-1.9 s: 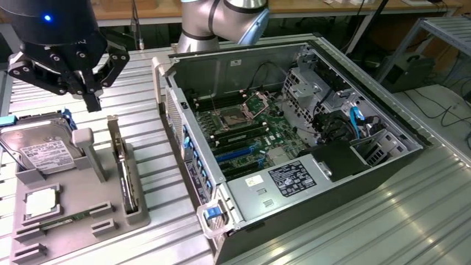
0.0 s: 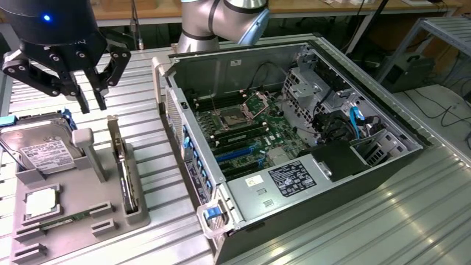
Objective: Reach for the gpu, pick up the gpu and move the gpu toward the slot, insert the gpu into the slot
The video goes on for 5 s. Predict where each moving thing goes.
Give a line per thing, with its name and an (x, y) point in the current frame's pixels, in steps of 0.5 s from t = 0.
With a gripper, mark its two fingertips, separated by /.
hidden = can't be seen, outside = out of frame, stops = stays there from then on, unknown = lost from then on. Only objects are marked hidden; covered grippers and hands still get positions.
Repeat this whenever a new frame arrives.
gripper: (100, 106)/(90, 108) (108, 104)/(80, 111) (112, 112)/(78, 120) (114, 117)/(80, 125) (115, 122)/(83, 130) (117, 126)/(85, 134) (118, 130)/(86, 138) (119, 133)/(88, 142) (120, 136)/(89, 144) (120, 138)/(90, 147) (121, 139)/(91, 148)

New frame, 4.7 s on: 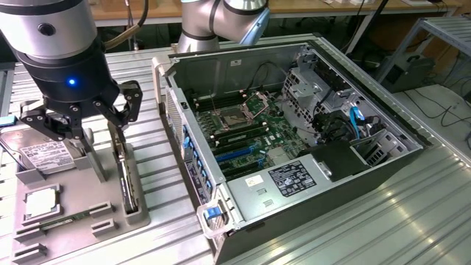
gripper: (121, 139)/(90, 147) (121, 140)/(91, 149) (122, 142)/(91, 151) (122, 143)/(92, 152) (122, 144)/(92, 153) (123, 146)/(94, 155) (127, 148)/(98, 157) (128, 151)/(100, 160) (129, 155)/(101, 164) (130, 158)/(103, 167) (131, 161)/(104, 170)

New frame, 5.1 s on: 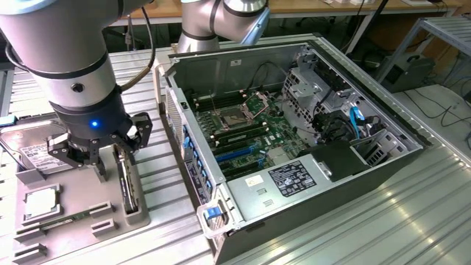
gripper: (131, 162)/(104, 170) (132, 165)/(106, 174) (133, 168)/(107, 176) (134, 170)/(108, 179) (135, 172)/(109, 180) (135, 174)/(110, 182) stops

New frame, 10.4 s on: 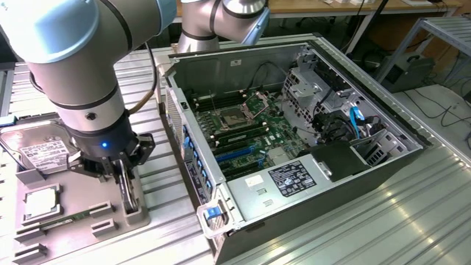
graphics card: (124, 170) (122, 167) (121, 163) (118, 159) (116, 155) (113, 148) (110, 142) (108, 136) (105, 129) (102, 123) (99, 118)
gripper: (130, 177)/(120, 180) (129, 173)/(118, 176) (127, 170)/(117, 173) (126, 166)/(115, 169) (124, 161)/(113, 164) (123, 156)/(111, 159) (120, 149)/(108, 152) (118, 142)/(105, 145) (116, 135)/(102, 139) (113, 129)/(100, 132) (111, 122)/(97, 125)

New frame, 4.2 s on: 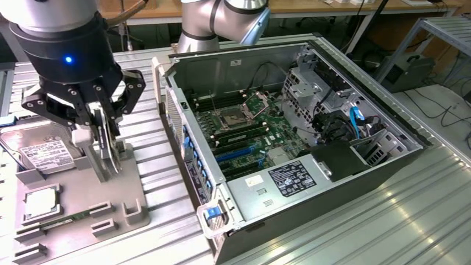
graphics card: (104, 127) (101, 121) (98, 115) (96, 110) (93, 104) (93, 102) (96, 102) (98, 103) (103, 103) (114, 101) (123, 100)
gripper: (115, 133)/(101, 136) (112, 126)/(98, 129) (110, 119)/(95, 122) (107, 110)/(92, 113) (104, 102)/(88, 105) (104, 102)/(88, 105) (105, 104)/(90, 106) (107, 104)/(91, 107) (112, 103)/(97, 106) (123, 101)/(108, 104) (133, 100)/(118, 102)

